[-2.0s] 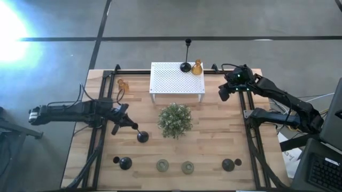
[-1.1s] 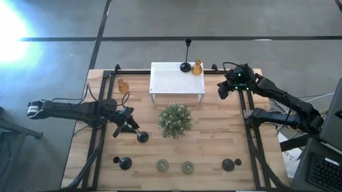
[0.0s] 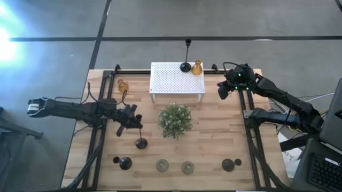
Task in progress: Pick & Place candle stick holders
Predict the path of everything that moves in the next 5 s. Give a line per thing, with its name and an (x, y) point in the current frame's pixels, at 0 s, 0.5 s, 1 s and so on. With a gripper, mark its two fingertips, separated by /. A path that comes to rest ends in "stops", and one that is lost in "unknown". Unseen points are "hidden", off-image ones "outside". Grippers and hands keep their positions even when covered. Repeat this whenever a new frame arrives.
tall black candlestick holder: (141, 133) (145, 110) (153, 80) (160, 65) (166, 59) (168, 57) stops
robot's left gripper: (142, 127)/(142, 127) (145, 104)/(145, 104) (153, 71)/(153, 71) (162, 52)/(162, 52) (169, 48)/(169, 49) (169, 48)/(169, 48) (169, 49)/(169, 49) (168, 50)/(168, 50) (167, 50)/(168, 51) (159, 50)/(161, 53) (140, 62)/(143, 66)
robot's right gripper: (217, 85)/(217, 85) (216, 82)/(216, 82) (215, 79)/(215, 79) stops

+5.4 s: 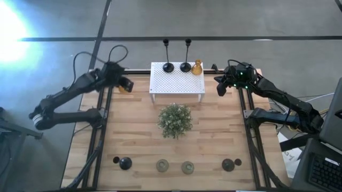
robot's left gripper: (127, 77)/(130, 79) (128, 92)/(131, 93) (129, 96)/(132, 97) (128, 96)/(132, 97) (131, 101)/(134, 102) (125, 100)/(128, 101) (124, 98)/(130, 99) (121, 91)/(128, 93) (121, 88)/(129, 89) (121, 86)/(129, 86) (121, 83)/(129, 83)

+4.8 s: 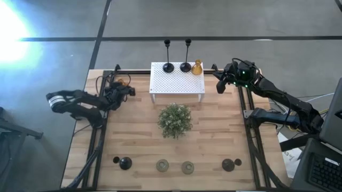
amber glass candle holder: (123, 86) (123, 86) (123, 86) (125, 86) (129, 85) (135, 84) (137, 79) (144, 70) (153, 68) (157, 68) (157, 67)
robot's left gripper: (121, 84)/(130, 84) (120, 83)/(127, 83) (122, 82)/(125, 82) (124, 82)/(127, 82) (130, 82)/(133, 82) (135, 80)/(138, 81) (134, 74)/(137, 76) (142, 63)/(144, 66) (154, 62)/(156, 65) (157, 62)/(159, 65) (157, 62)/(159, 65)

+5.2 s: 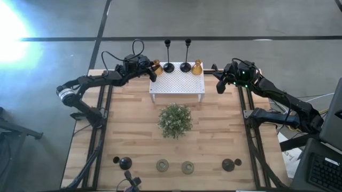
robot's left gripper: (157, 62)/(159, 65) (157, 62)/(159, 65) (157, 63)/(159, 66) (155, 61)/(160, 67) (152, 57)/(158, 64) (140, 67)/(145, 75) (132, 81)/(134, 88) (131, 82)/(133, 90) stops
robot's right gripper: (213, 74)/(213, 74) (213, 74)/(213, 74) (213, 74)/(213, 74) (213, 74)/(213, 74) (213, 74)/(213, 74) (213, 74)/(213, 74) (212, 71)/(212, 71) (212, 70)/(212, 70) (213, 64)/(213, 64) stops

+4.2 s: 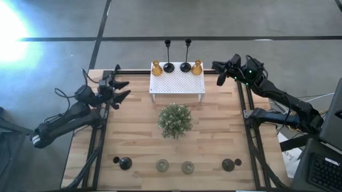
robot's left gripper: (132, 83)/(133, 90) (132, 84)/(133, 91) (132, 84)/(133, 91) (132, 84)/(133, 91) (132, 84)/(134, 91) (133, 85)/(134, 93) (134, 96)/(133, 103) (140, 102)/(140, 110) (144, 107)/(143, 115) (144, 105)/(144, 113) (143, 101)/(145, 109)
robot's right gripper: (213, 62)/(213, 62) (213, 62)/(213, 62) (213, 62)/(213, 62) (213, 62)/(213, 62) (213, 62)/(213, 62) (212, 63)/(213, 62) (211, 67)/(212, 65) (213, 88)/(212, 85) (211, 111)/(209, 108) (207, 129)/(206, 126) (203, 149)/(202, 144)

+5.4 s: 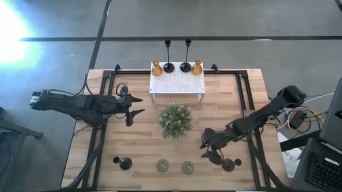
grey-green glass candle holder: (188, 167) (188, 167) (185, 170) (183, 171) (183, 171) (182, 171) (183, 170) (184, 170) hidden (195, 128) (191, 95)
robot's right gripper: (201, 157)/(200, 149) (197, 166)/(196, 157) (195, 175)/(194, 166) (189, 175)/(187, 165) (186, 174)/(184, 164) (183, 177)/(180, 168) (181, 176)/(179, 168) (180, 172)/(179, 168) (191, 159)/(190, 155) (193, 127)/(193, 123) (191, 92)/(192, 88)

